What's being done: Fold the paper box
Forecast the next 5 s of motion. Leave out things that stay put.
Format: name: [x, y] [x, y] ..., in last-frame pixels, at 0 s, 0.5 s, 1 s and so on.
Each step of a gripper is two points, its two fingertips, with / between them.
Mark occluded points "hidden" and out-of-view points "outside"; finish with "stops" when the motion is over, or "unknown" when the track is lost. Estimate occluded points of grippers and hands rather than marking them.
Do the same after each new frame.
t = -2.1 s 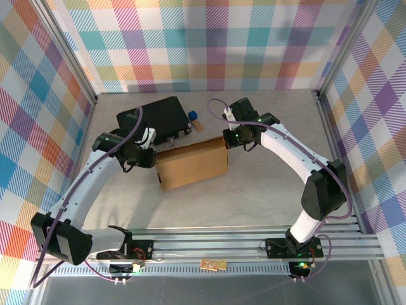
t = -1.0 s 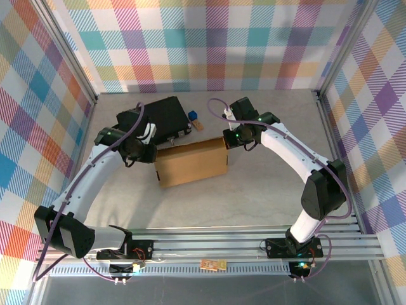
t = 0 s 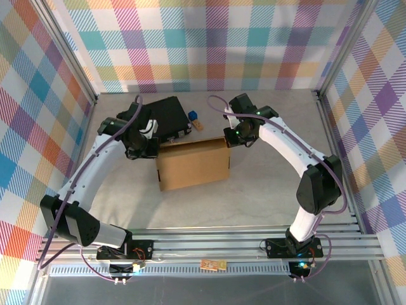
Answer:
robot's left gripper: [154, 154]/[154, 154] [154, 152]/[154, 152] [152, 150]/[153, 149] [153, 150]/[154, 150] [153, 148]/[153, 148] [153, 158]/[153, 158] [154, 158]/[154, 158] [156, 163]/[156, 163] [157, 161]/[157, 161] stops
robot's right gripper: [229, 142]/[229, 142] [229, 141]/[229, 141] [228, 142]/[228, 142] [228, 142]/[228, 142] [228, 141]/[228, 141] [226, 140]/[226, 140] [225, 139]/[225, 139] [226, 145]/[226, 145] [228, 145]/[228, 145] [226, 142]/[232, 141] [225, 137]/[238, 152]

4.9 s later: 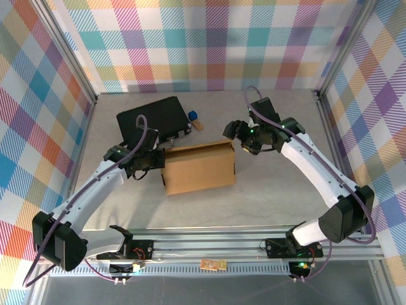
brown cardboard box: [198, 167] [199, 168] [199, 170] [199, 172] [199, 172] [199, 172] [200, 171] [201, 171] [203, 170] [207, 171] [210, 165]
robot's left gripper: [159, 159]/[159, 159] [160, 160]/[160, 160] [160, 160]/[160, 160] [161, 164]/[161, 164] [152, 168]/[166, 167] [148, 171]/[158, 158] [160, 174]/[164, 165] [163, 173]/[164, 169] [165, 172]/[166, 169] [168, 172]/[170, 169] [175, 190]/[177, 187]
robot's right gripper: [226, 136]/[241, 146] [222, 137]/[229, 160] [225, 145]/[229, 165] [226, 150]/[229, 164] [227, 152]/[230, 165] [227, 152]/[230, 165] [227, 152]/[230, 165] [229, 153]/[232, 166] [235, 156]/[240, 169] [239, 159]/[243, 169] [246, 182]/[251, 191]

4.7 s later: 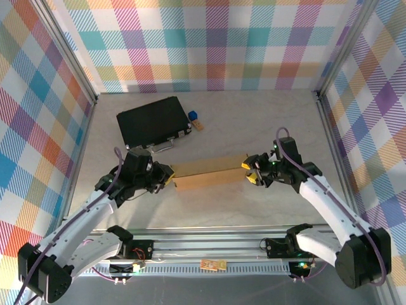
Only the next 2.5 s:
brown cardboard box: [209, 172] [211, 161] stops
robot's left gripper: [172, 177]/[174, 175] [172, 205]/[176, 202] [142, 171]/[161, 156] [103, 183]/[127, 174] [121, 157]/[142, 152] [125, 152]/[146, 148]
robot's right gripper: [242, 166]/[246, 175] [249, 194]/[254, 203] [271, 154]/[290, 168] [276, 174]/[299, 175] [271, 148]/[292, 149] [269, 147]/[289, 147]

